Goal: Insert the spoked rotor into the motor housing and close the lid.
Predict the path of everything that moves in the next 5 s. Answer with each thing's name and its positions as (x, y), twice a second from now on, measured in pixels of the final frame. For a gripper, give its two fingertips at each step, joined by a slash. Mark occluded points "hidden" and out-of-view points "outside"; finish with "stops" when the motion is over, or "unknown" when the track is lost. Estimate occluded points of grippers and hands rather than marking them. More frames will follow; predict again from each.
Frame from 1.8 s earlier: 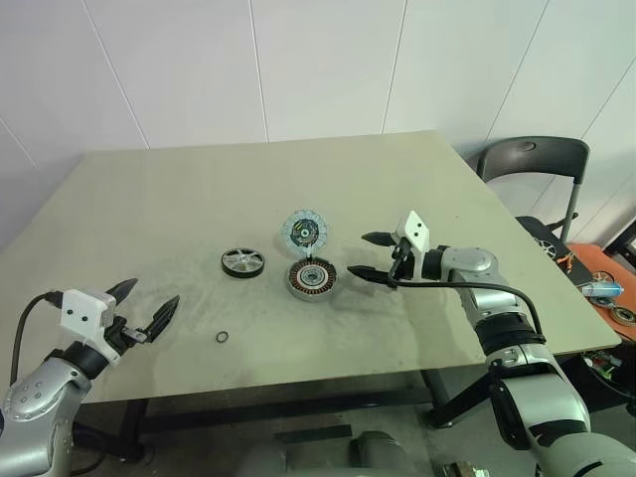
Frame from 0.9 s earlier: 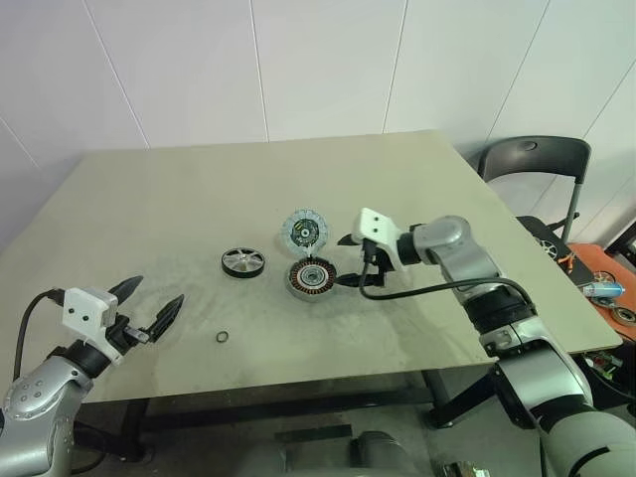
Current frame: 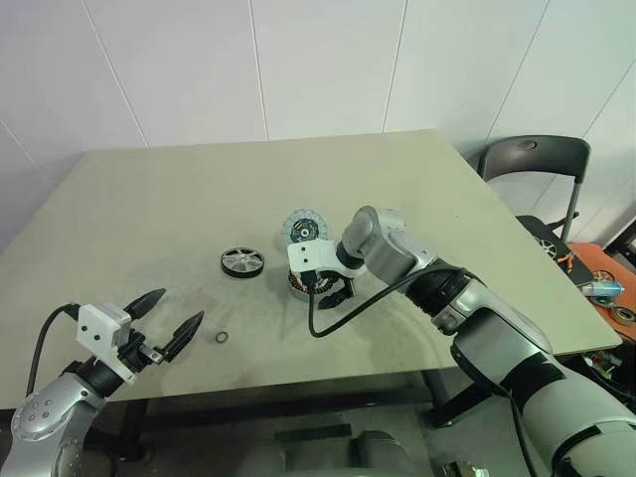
motor housing with copper coils: (313, 279) (312, 279) (307, 280) (297, 294) (289, 304) (285, 306) stops
round lid with circuit board: (305, 232) (305, 230) (304, 231) (298, 243) (291, 251) (286, 254) (280, 256) stops
left gripper: (166, 289)/(204, 310) (165, 288)/(203, 308) (163, 289)/(201, 309) (161, 288)/(200, 309) (165, 291)/(204, 311) (177, 302)/(214, 320) (189, 313)/(224, 330) (198, 321)/(232, 338) (206, 327)/(240, 343) (209, 327)/(241, 345) (216, 332)/(225, 337)
right gripper: (306, 266)/(318, 307) (305, 268)/(314, 302) (301, 272)/(303, 303) (292, 287)/(294, 319) (292, 286)/(294, 319) (305, 261)/(305, 300) (317, 237)/(316, 280) (324, 247)/(325, 291) (326, 257)/(330, 300) stops

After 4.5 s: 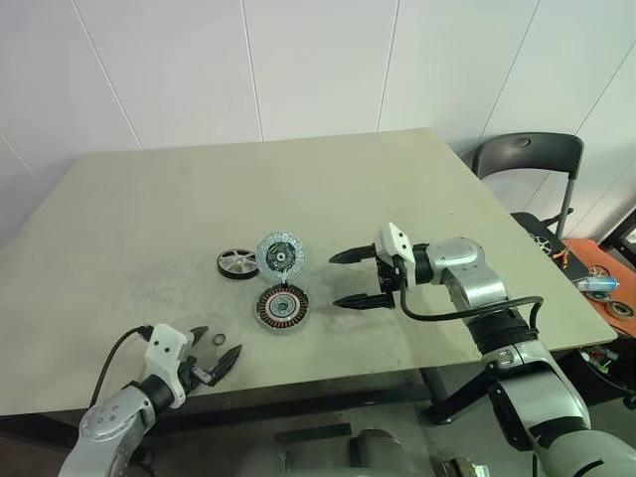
small metal ring: (220, 339) (219, 338) (230, 319) (251, 296) (260, 303) (281, 299) stops
left gripper: (209, 327)/(241, 345) (216, 332)/(225, 337) (229, 314)/(236, 320) (251, 291)/(256, 300) (259, 297)/(262, 308) (279, 293)/(281, 303) (281, 293)/(283, 303) (282, 293)/(284, 305) (282, 292)/(285, 306) (280, 278)/(287, 309) (220, 265)/(240, 296)
right gripper: (329, 260)/(333, 303) (330, 260)/(333, 301) (329, 258)/(332, 299) (329, 256)/(332, 297) (328, 256)/(330, 297) (329, 263)/(331, 305) (329, 267)/(331, 308) (329, 267)/(331, 308) (328, 266)/(330, 307) (327, 266)/(329, 306) (309, 261)/(309, 297)

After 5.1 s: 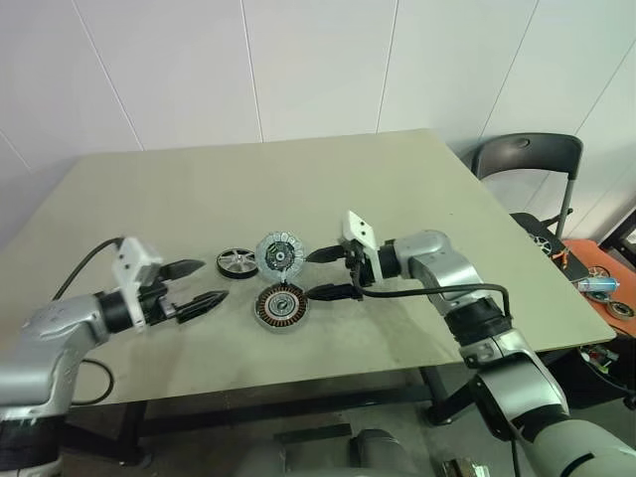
left gripper: (206, 263)/(229, 292) (168, 292)/(200, 314) (165, 293)/(197, 315) (162, 294)/(195, 316) (160, 295)/(194, 316) (159, 294)/(193, 314) (155, 287)/(192, 306) (156, 285)/(192, 304) (156, 284)/(193, 302) (150, 287)/(188, 295) (212, 265)/(221, 273)
right gripper: (305, 259)/(304, 294) (276, 288)/(276, 293) (272, 285)/(272, 290) (269, 282)/(269, 287) (266, 286)/(268, 291) (275, 294)/(277, 299) (279, 273)/(279, 279) (281, 272)/(281, 278) (283, 271)/(284, 277) (298, 261)/(301, 287) (301, 262)/(307, 302)

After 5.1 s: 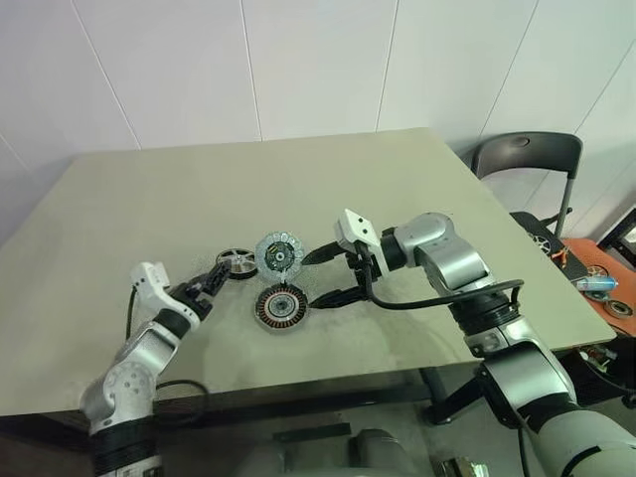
spoked rotor: (237, 264) (240, 262) (244, 254) (240, 265) (239, 265) (241, 265) (243, 263) (246, 262) (240, 262) (230, 269) (220, 276)
left gripper: (228, 259)/(230, 268) (236, 250)/(237, 260) (225, 254)/(227, 263) (225, 263)/(227, 272) (222, 271)/(222, 284) (230, 260)/(227, 283) (239, 254)/(237, 281) (241, 251)/(240, 276) (238, 252)/(238, 271) (228, 257)/(229, 272) (219, 262)/(219, 274)

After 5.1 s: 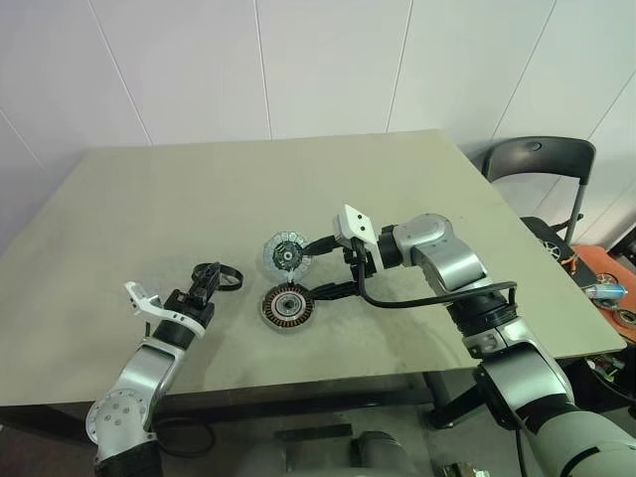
motor housing with copper coils: (288, 308) (288, 308) (288, 308) (288, 308) (287, 308) (285, 309) (285, 309) (285, 309) (284, 310) (279, 312) (269, 316)
round lid with circuit board: (287, 256) (287, 256) (287, 256) (287, 256) (286, 256) (285, 257) (284, 258) (284, 259) (283, 259) (277, 261) (265, 264)
small metal ring: (288, 304) (288, 304) (288, 304) (288, 304) (287, 304) (286, 305) (285, 306) (285, 307) (284, 307) (279, 309) (269, 313)
spoked rotor: (218, 277) (221, 271) (221, 274) (216, 298) (214, 305) (213, 307) (213, 307) (214, 306) (212, 308) (205, 315) (193, 329)
left gripper: (217, 263)/(217, 274) (222, 259)/(223, 269) (225, 261)/(226, 272) (219, 280)/(220, 292) (217, 286)/(217, 307) (206, 292)/(209, 323) (196, 296)/(202, 324) (196, 305)/(200, 316) (194, 306)/(198, 316) (189, 310)/(193, 324) (182, 316)/(187, 343)

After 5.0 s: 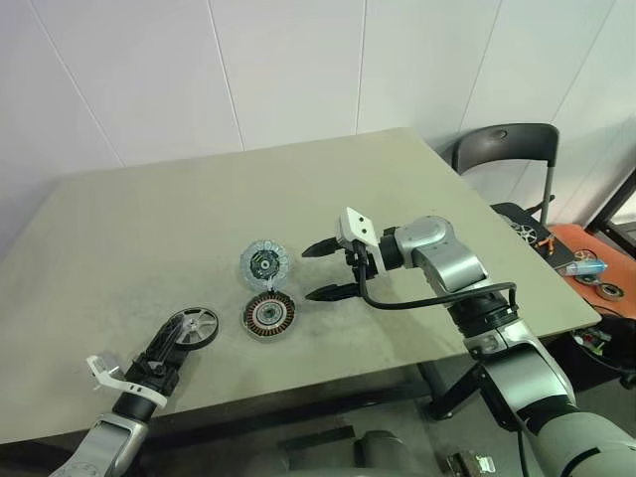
round lid with circuit board: (265, 264) (270, 264) (275, 262) stops
spoked rotor: (193, 329) (196, 327) (200, 322) (209, 303) (225, 281) (257, 293) (275, 301) (276, 300) (276, 304) stops
left gripper: (182, 316)/(187, 343) (190, 312)/(191, 344) (197, 312)/(199, 337) (213, 304)/(214, 314) (229, 284)/(230, 294) (257, 298)/(257, 308) (273, 308)/(272, 318) (274, 305)/(273, 316) (274, 304)/(272, 319) (274, 292)/(268, 322) (266, 286)/(256, 317)
right gripper: (301, 255)/(305, 297) (301, 255)/(305, 297) (301, 255)/(305, 297) (300, 255)/(304, 297) (303, 255)/(306, 296) (313, 252)/(315, 292) (315, 249)/(317, 289) (314, 249)/(316, 289) stops

